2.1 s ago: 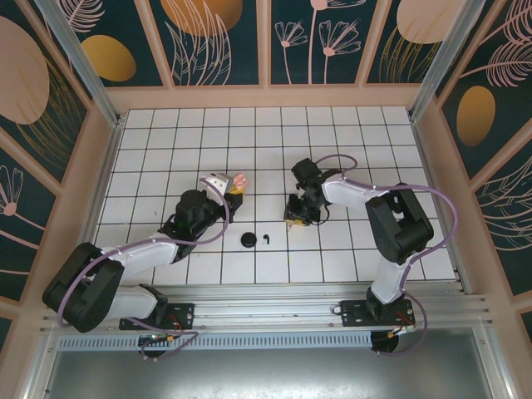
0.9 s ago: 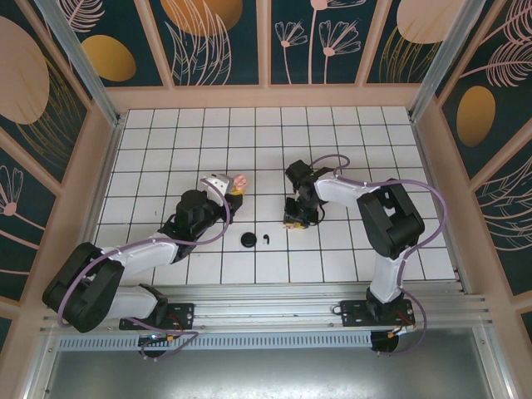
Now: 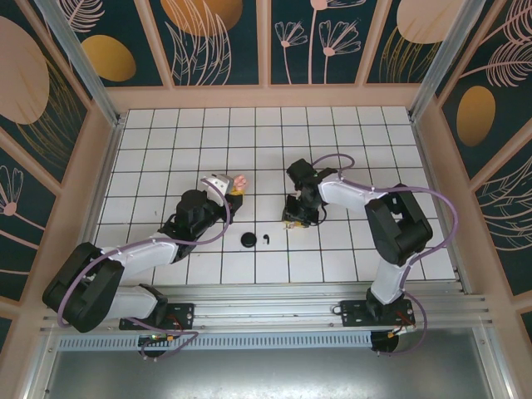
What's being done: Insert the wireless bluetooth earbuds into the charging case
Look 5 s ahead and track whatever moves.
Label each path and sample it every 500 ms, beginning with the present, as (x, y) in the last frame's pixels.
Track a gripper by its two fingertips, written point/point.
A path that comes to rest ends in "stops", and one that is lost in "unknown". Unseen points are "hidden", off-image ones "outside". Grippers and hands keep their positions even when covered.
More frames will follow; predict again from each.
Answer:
pink charging case: (239, 183) (239, 183) (239, 182) (239, 182) (239, 182) (238, 183) (238, 183) (238, 183) (238, 183) (250, 186) (269, 191)
robot's left gripper: (239, 190)/(241, 191) (239, 190)/(241, 191) (238, 189)/(241, 191) (238, 190)/(241, 191) (238, 190)/(241, 191) (237, 191)/(240, 192) (236, 190)/(239, 192) (236, 190)/(239, 192) (236, 190)/(238, 192) (245, 191)/(247, 193) (268, 197)/(270, 199)
robot's right gripper: (287, 222)/(295, 224) (286, 226)/(294, 228) (282, 220)/(289, 223) (288, 221)/(297, 222) (286, 212)/(295, 206) (283, 221)/(288, 212) (283, 225)/(288, 216) (285, 227)/(290, 218) (286, 226)/(289, 221) (293, 208)/(297, 205) (300, 198)/(305, 197)

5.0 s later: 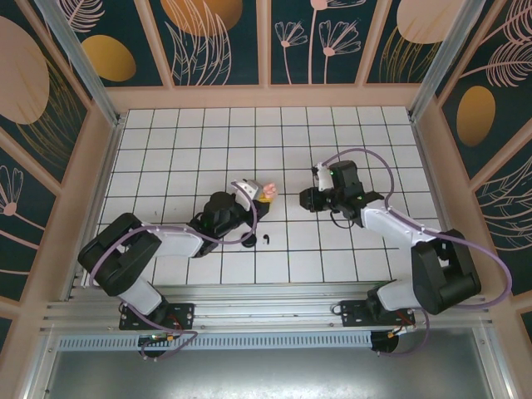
pink charging case: (269, 191) (279, 193) (282, 194) (285, 194) (285, 194) (285, 193) (285, 193) (285, 193) (286, 191) (287, 188) (286, 186)
robot's left gripper: (267, 197)/(270, 199) (277, 199)/(279, 201) (283, 201)/(285, 204) (284, 201)/(286, 204) (285, 200)/(287, 202) (284, 198)/(286, 200) (284, 198)/(286, 201) (284, 198)/(286, 200) (284, 197)/(286, 199) stops
robot's right gripper: (300, 198)/(305, 197) (299, 186)/(303, 186) (290, 188)/(294, 187) (287, 188)/(291, 187) (286, 187)/(290, 186) (284, 188)/(288, 186) (282, 190)/(288, 188) (281, 190)/(288, 187) (282, 189)/(288, 186) (286, 188)/(291, 185) (288, 190)/(291, 189)

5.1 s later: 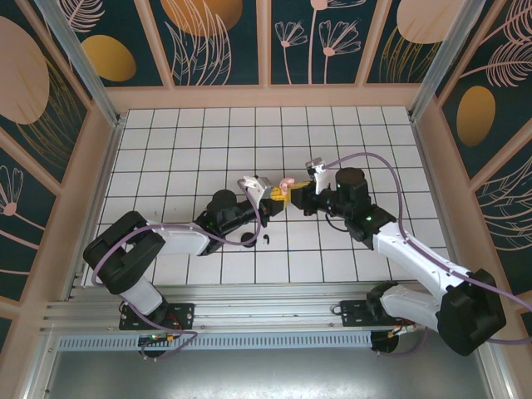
pink charging case: (286, 185) (286, 185) (285, 188) (284, 191) (283, 192) (283, 192) (285, 193) (288, 196) (291, 199) stops
pink earbud: (288, 187) (288, 186) (287, 189) (286, 192) (285, 194) (285, 194) (286, 195) (288, 199) (290, 202) hidden hidden
robot's left gripper: (285, 193)/(287, 195) (283, 192)/(285, 194) (281, 197)/(283, 200) (281, 198)/(283, 201) (281, 199)/(283, 201) (281, 198)/(283, 201) (281, 198)/(283, 200) (286, 202)/(288, 205) stops
robot's right gripper: (288, 191)/(291, 189) (293, 192)/(298, 190) (291, 184)/(296, 182) (287, 192)/(291, 191) (285, 191)/(289, 190) (285, 191)/(288, 191) (286, 195)/(289, 194) (300, 186)/(308, 179) (298, 208)/(304, 185) (293, 213)/(294, 190) (300, 220)/(301, 201)

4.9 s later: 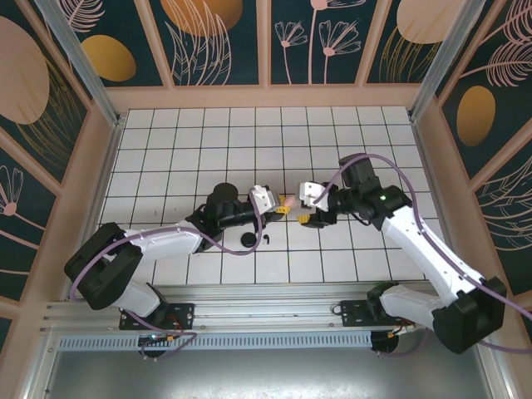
pink charging case: (291, 202) (293, 201) (294, 198) (295, 188) (308, 170) (320, 179) (331, 195) (337, 205) stops
robot's left gripper: (287, 203)/(288, 207) (288, 202)/(290, 206) (288, 203)/(289, 207) (290, 191)/(291, 194) (303, 174)/(305, 175) (319, 184)/(322, 183) (337, 201)/(339, 200) (338, 206)/(340, 204) (333, 210)/(341, 205) (316, 203)/(328, 199) (246, 237)/(261, 230)
robot's right gripper: (298, 218)/(299, 198) (302, 211)/(306, 194) (298, 213)/(300, 201) (305, 199)/(311, 189) (330, 172)/(339, 173) (350, 180)/(358, 186) (350, 188)/(357, 194) (349, 190)/(356, 197) (349, 190)/(356, 196) (348, 190)/(355, 197) (344, 193)/(351, 199)

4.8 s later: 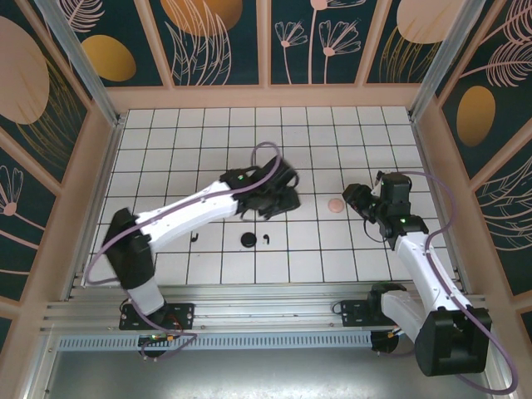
black charging case: (249, 239) (249, 239) (249, 239) (251, 240) (250, 240) (249, 238) hidden (268, 215) (274, 212) (276, 210) (286, 204)
robot's left gripper: (279, 208)/(294, 203) (236, 241)/(251, 233) (238, 240)/(256, 233) (242, 242)/(260, 236) (242, 246)/(257, 242) (244, 235)/(258, 233) (249, 213)/(259, 220) (262, 212)/(268, 224) (267, 210)/(272, 222) (269, 208)/(273, 220) (267, 201)/(275, 220)
robot's right gripper: (346, 192)/(353, 198) (342, 194)/(349, 201) (342, 193)/(349, 199) (342, 194)/(349, 200) (342, 194)/(349, 201) (333, 198)/(339, 204) (315, 200)/(320, 204) (291, 207)/(295, 208) (275, 212)/(279, 213) (271, 213)/(275, 213) (281, 206)/(284, 205)

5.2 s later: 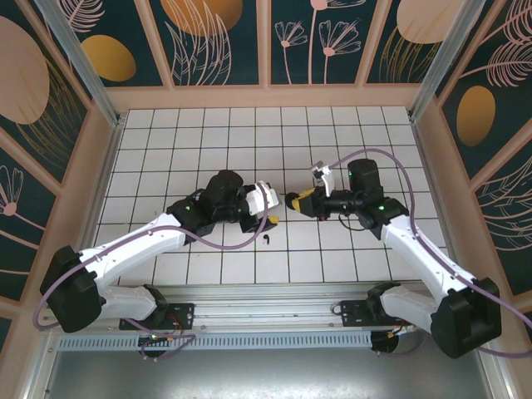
black charging case: (292, 200) (288, 209) (286, 215) (285, 217) stops
robot's left gripper: (270, 197)/(277, 218) (275, 206)/(277, 223) (278, 213)/(277, 225) (278, 216)/(278, 222) (279, 225)/(279, 230) stops
robot's right gripper: (293, 203)/(295, 200) (293, 216)/(294, 211) (286, 221)/(285, 215) (284, 223)/(283, 217) (296, 230)/(297, 215) (292, 228)/(292, 219) (291, 224)/(291, 220) (291, 225)/(290, 221) (290, 225)/(290, 221) (292, 220)/(292, 211) (296, 212)/(296, 201)

